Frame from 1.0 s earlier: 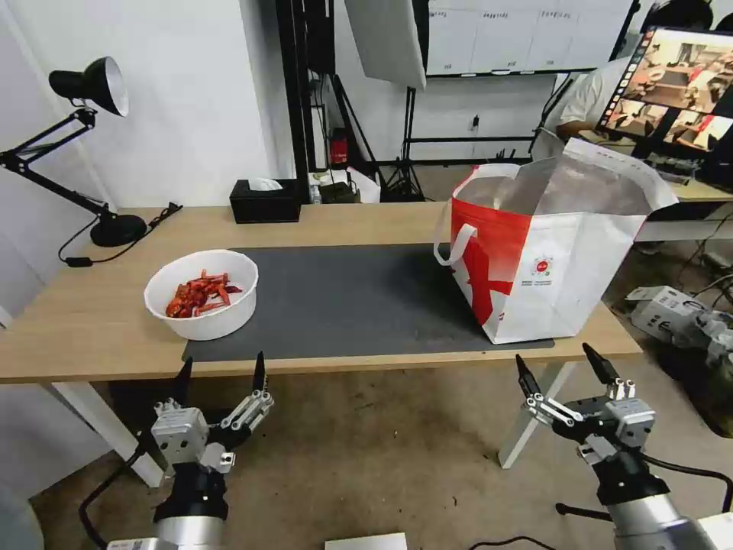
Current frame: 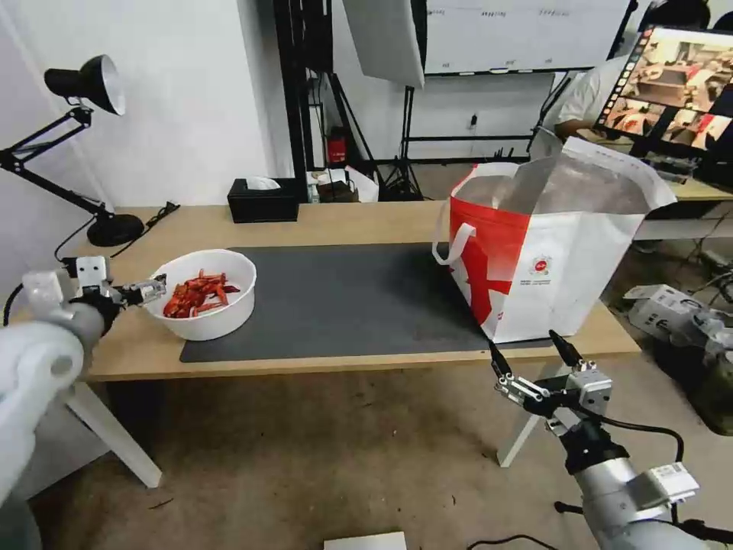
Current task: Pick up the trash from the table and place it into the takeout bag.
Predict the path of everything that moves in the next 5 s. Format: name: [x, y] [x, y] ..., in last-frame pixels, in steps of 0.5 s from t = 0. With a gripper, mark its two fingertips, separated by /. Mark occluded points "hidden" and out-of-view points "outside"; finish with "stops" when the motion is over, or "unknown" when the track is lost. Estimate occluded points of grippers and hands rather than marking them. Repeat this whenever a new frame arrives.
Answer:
white bowl of crayfish shells: [202, 294] [202, 294] [202, 294] [215, 277] [228, 259] [332, 203] [468, 144] [526, 128] [549, 147] [542, 177] [530, 199]
robot's left gripper: [106, 278]/[163, 272] [128, 287]/[177, 282] [152, 289]/[177, 286] [168, 288]/[169, 288] [186, 239]/[186, 239] [282, 181]/[283, 181] [402, 122]/[402, 122] [463, 109]/[463, 109] [481, 111]/[481, 111] [499, 155]/[501, 155] [483, 152]/[515, 157]
robot's right gripper: [552, 334]/[492, 343] [549, 335]/[491, 342] [549, 337]/[492, 341] [548, 337]/[491, 341] [548, 343]/[492, 347] [538, 350]/[483, 355] [536, 354]/[482, 358] [531, 357]/[478, 361] [526, 362]/[473, 366] [527, 357]/[474, 359] [520, 358]/[468, 361]

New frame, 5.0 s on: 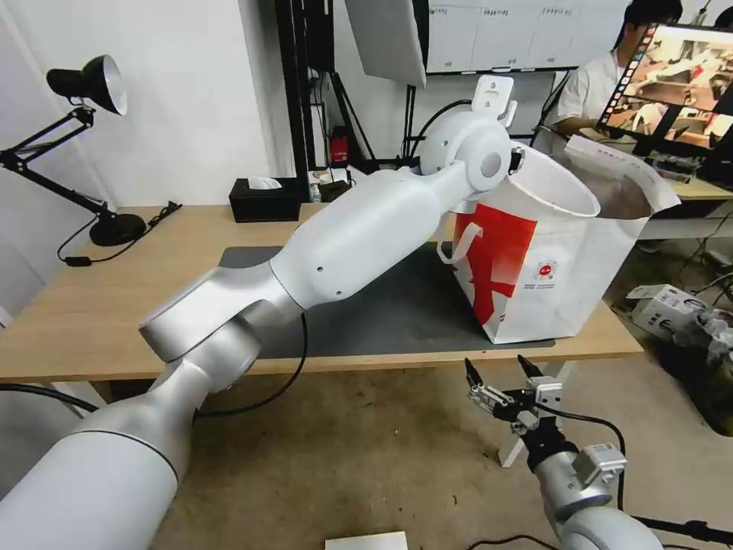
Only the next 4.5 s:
white bowl of crayfish shells: [530, 199] [525, 212] [522, 219] [519, 221] hidden hidden hidden hidden hidden hidden
robot's left gripper: [483, 152]/[515, 157] [481, 146]/[541, 152] [472, 159]/[528, 171] [468, 151]/[522, 168] [448, 126]/[507, 134] [302, 125]/[360, 119] [180, 220]/[250, 220] [122, 350]/[200, 342] [173, 367]/[246, 359] [174, 367]/[246, 359]
robot's right gripper: [520, 358]/[468, 361] [511, 360]/[460, 363] [505, 357]/[454, 361] [501, 357]/[451, 360] [498, 357]/[448, 361] [507, 335]/[455, 338] [572, 313]/[509, 315] [576, 325]/[503, 337] [563, 330]/[489, 343] [563, 330]/[490, 343]

